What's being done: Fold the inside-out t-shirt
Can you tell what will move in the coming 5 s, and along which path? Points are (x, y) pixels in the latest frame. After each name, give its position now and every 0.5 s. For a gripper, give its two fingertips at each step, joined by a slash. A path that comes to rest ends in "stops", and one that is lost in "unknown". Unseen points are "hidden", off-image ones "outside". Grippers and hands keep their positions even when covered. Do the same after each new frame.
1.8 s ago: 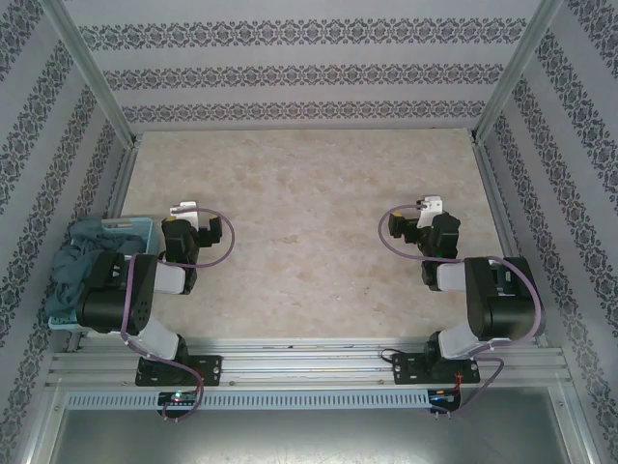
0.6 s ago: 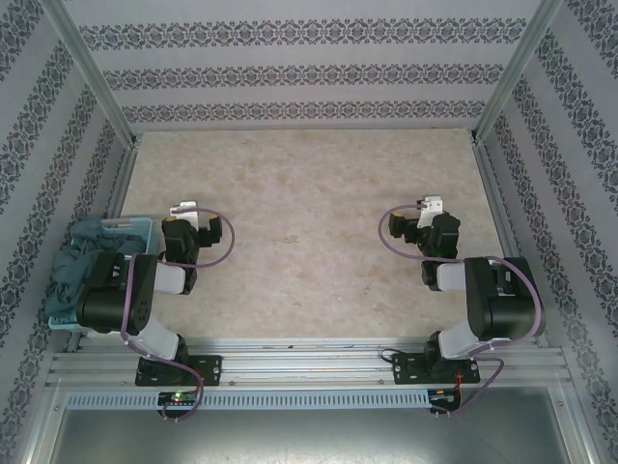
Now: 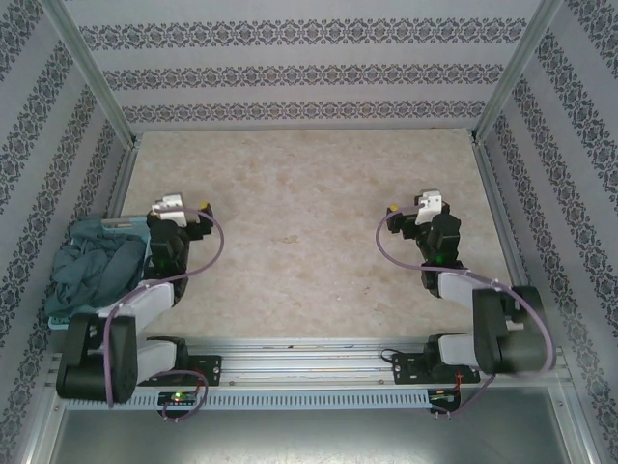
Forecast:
grey-blue t-shirt: (94, 270) (94, 270) (95, 270) (96, 270) (97, 270) (101, 265) (112, 234) (177, 190) (267, 164) (301, 233) (300, 235)
robot's left gripper: (165, 208)/(200, 204) (149, 208)/(179, 186) (116, 242)/(146, 215) (75, 278)/(96, 245) (89, 290)/(106, 260) (106, 277)/(110, 269) (98, 230)/(98, 228) (129, 115)/(131, 114) (278, 115)/(279, 115) (275, 230)/(301, 231) (236, 249)/(267, 242)
robot's right gripper: (394, 205)/(427, 202) (419, 176)/(450, 187) (380, 201)/(409, 208) (367, 212)/(398, 216) (370, 214)/(401, 218) (372, 218)/(404, 222) (374, 218)/(405, 222) (370, 220)/(402, 223) (374, 221)/(408, 224) (365, 227)/(398, 228) (327, 229)/(355, 227)

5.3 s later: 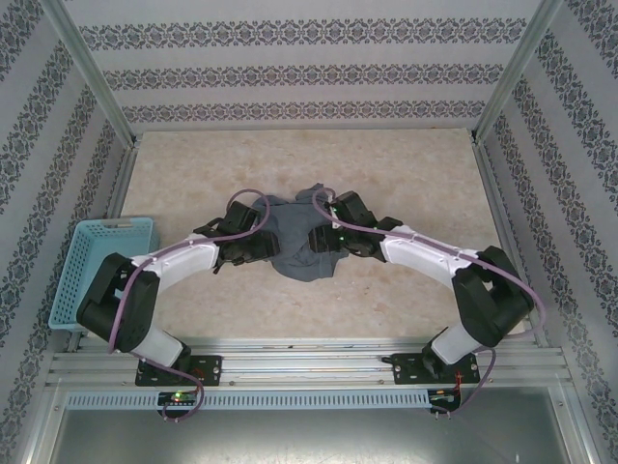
grey-blue t-shirt: (300, 235) (298, 231) (302, 205) (301, 232) (301, 236) (300, 234) (300, 235) (299, 235) (305, 226) (332, 213) (309, 247)
robot's left gripper: (252, 254)/(274, 248) (268, 229)/(270, 228) (261, 172)/(261, 172) (248, 245)/(268, 243) (264, 269)/(291, 270) (274, 255)/(276, 255) (256, 252)/(257, 252) (254, 255)/(255, 255) (254, 206)/(254, 206) (251, 189)/(252, 189) (234, 243)/(235, 243)
robot's right gripper: (314, 240)/(335, 237) (325, 234)/(326, 234) (354, 190)/(355, 190) (330, 247)/(330, 247) (313, 229)/(314, 229) (322, 220)/(334, 220) (334, 244)/(350, 245) (337, 247)/(344, 247) (364, 203)/(364, 203) (370, 185)/(370, 185) (338, 228)/(360, 224)

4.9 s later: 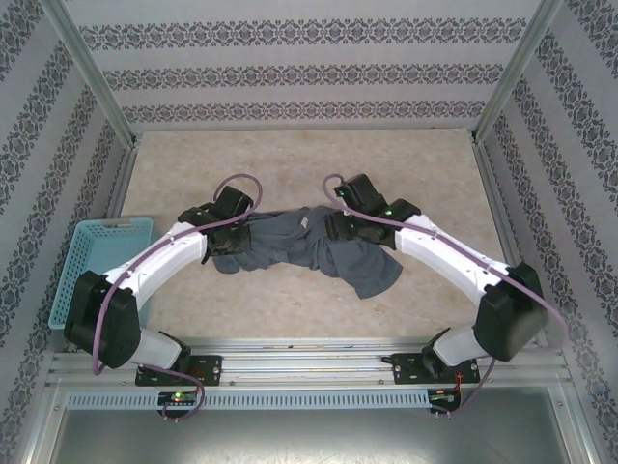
grey-blue t-shirt: (309, 247) (310, 246) (315, 225) (319, 218) (323, 239) (322, 245) (322, 245) (322, 245) (322, 245) (326, 235) (334, 214)
robot's left gripper: (237, 245)/(237, 245) (235, 242)/(236, 242) (229, 204)/(229, 204) (197, 162)/(197, 162) (240, 161)/(241, 161) (242, 201)/(263, 199) (250, 212)/(267, 211) (254, 193)/(267, 193) (247, 209)/(254, 209) (234, 183)/(234, 183) (183, 165)/(183, 165)
robot's right gripper: (333, 226)/(351, 222) (344, 244)/(362, 244) (383, 198)/(383, 198) (472, 158)/(473, 158) (426, 113)/(427, 113) (379, 152)/(380, 152) (380, 147)/(381, 147) (383, 157)/(384, 157) (389, 155)/(390, 155) (408, 142)/(409, 142) (472, 144)/(473, 144)

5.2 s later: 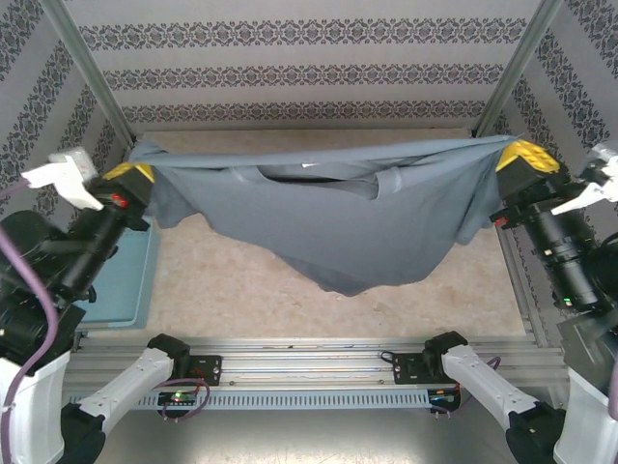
grey-blue t-shirt: (338, 203) (322, 235) (320, 239) (320, 230) (320, 222) stops
robot's left gripper: (148, 160)/(148, 160) (214, 116)/(214, 116) (244, 155)/(244, 155) (227, 151)/(240, 147) (212, 170)/(238, 162) (255, 251)/(284, 257) (291, 294)/(312, 314) (288, 292)/(303, 308) (289, 291)/(297, 300) (293, 291)/(294, 293) (297, 275)/(298, 276)
robot's right gripper: (508, 142)/(509, 142) (426, 96)/(427, 96) (381, 139)/(382, 139) (376, 114)/(393, 117) (358, 149)/(386, 147) (363, 248)/(390, 248) (384, 257)/(410, 265) (384, 255)/(410, 263) (385, 255)/(411, 263) (383, 256)/(409, 264) (365, 259)/(390, 263)

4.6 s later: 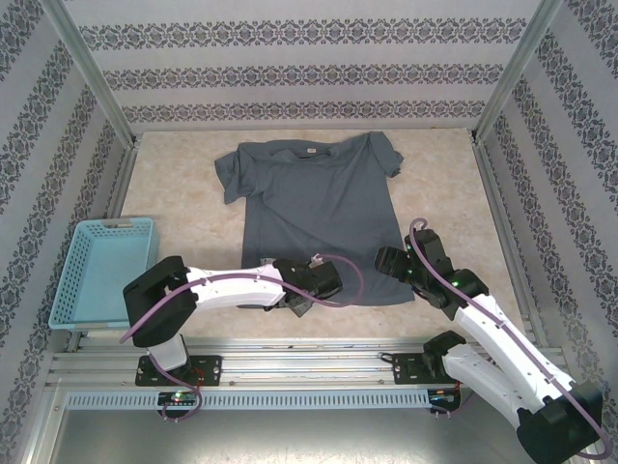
grey-blue t-shirt: (320, 221) (318, 218) (323, 215) (320, 211) (318, 208) (315, 202) (310, 195) (306, 205) (295, 227) (291, 252) (301, 269)
robot's left gripper: (294, 290)/(294, 291) (299, 269)/(300, 269) (310, 240)/(310, 240) (310, 231)/(310, 231) (306, 220)/(306, 220) (307, 200)/(307, 200) (309, 188)/(309, 188) (302, 176)/(302, 176) (250, 144)/(250, 144) (232, 188)/(232, 188) (246, 217)/(263, 217)
robot's right gripper: (382, 257)/(408, 265) (349, 264)/(374, 264) (307, 285)/(328, 276) (298, 279)/(320, 267) (306, 253)/(329, 243) (309, 223)/(336, 220) (303, 202)/(330, 202) (316, 207)/(318, 207) (304, 238)/(305, 238) (312, 242)/(313, 242) (322, 264)/(323, 264)

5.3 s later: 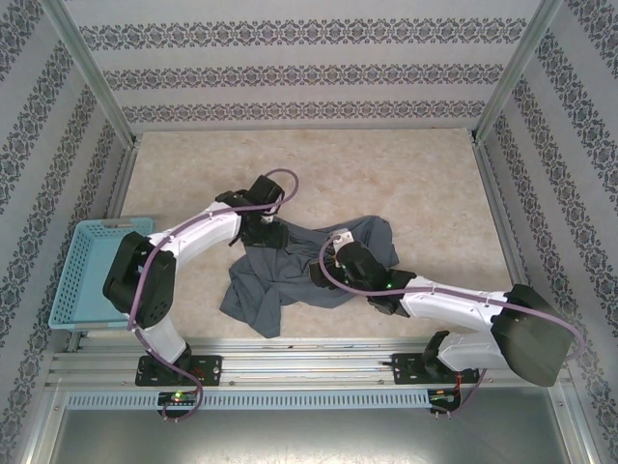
grey-blue t-shirt: (302, 271) (302, 271) (299, 256) (297, 248) (298, 260) (297, 259) (299, 259) (300, 260) (305, 258) stops
robot's left gripper: (263, 241)/(281, 242) (287, 255)/(304, 256) (287, 229)/(287, 229) (255, 224)/(255, 224) (259, 235)/(260, 235) (253, 206)/(253, 206) (261, 214)/(280, 214) (283, 256)/(303, 259) (269, 258)/(269, 258) (260, 268)/(261, 268) (267, 266)/(267, 266)
robot's right gripper: (313, 266)/(333, 259) (317, 263)/(326, 262) (328, 253)/(329, 253) (344, 275)/(349, 273) (311, 250)/(328, 245) (326, 231)/(326, 231) (333, 246)/(334, 246) (328, 242)/(328, 241) (358, 230)/(358, 230) (353, 239)/(371, 239) (342, 257)/(357, 256)

